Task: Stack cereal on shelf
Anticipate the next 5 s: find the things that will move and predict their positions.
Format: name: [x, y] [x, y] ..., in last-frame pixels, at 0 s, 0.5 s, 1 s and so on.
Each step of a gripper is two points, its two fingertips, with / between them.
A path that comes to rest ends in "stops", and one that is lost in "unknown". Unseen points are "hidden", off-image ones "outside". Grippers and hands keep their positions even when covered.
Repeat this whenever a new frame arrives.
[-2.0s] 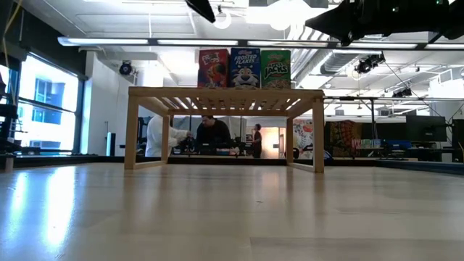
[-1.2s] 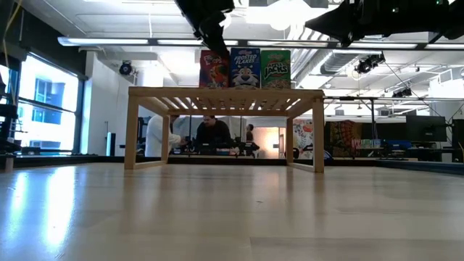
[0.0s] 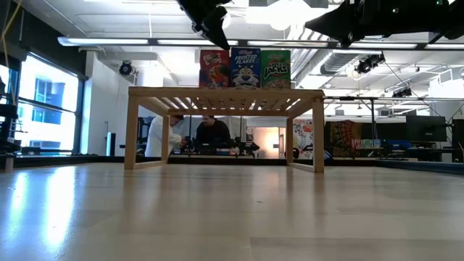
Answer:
robot's left gripper: [227, 50]/[227, 50] [224, 51]/[224, 51] [230, 25]/[230, 25] [249, 48]/[249, 48] [248, 44]/[248, 44] [246, 45]/[246, 45] [243, 47]/[243, 47] [248, 33]/[248, 33] [258, 21]/[258, 21] [223, 18]/[223, 18] [185, 18]/[185, 18]
robot's right gripper: [303, 34]/[303, 34] [303, 34]/[303, 34] [303, 34]/[303, 34] [303, 34]/[303, 34] [303, 34]/[303, 34] [303, 34]/[303, 34] [303, 34]/[303, 34] [303, 37]/[303, 37] [304, 34]/[304, 34] [304, 35]/[304, 35] [314, 40]/[314, 40]

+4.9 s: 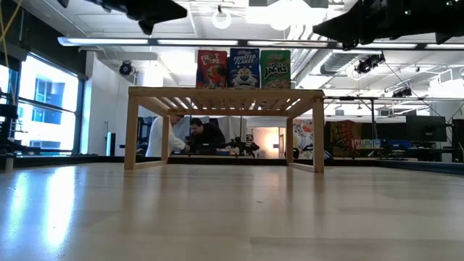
robot's left gripper: [188, 13]/[188, 13] [182, 17]/[182, 17] [157, 42]/[157, 42] [132, 46]/[132, 46] [122, 58]/[122, 58] [126, 67]/[126, 67] stops
robot's right gripper: [310, 39]/[310, 39] [332, 54]/[332, 54] [332, 49]/[332, 49] [345, 66]/[345, 66] [355, 74]/[355, 74] [351, 84]/[351, 84] stops

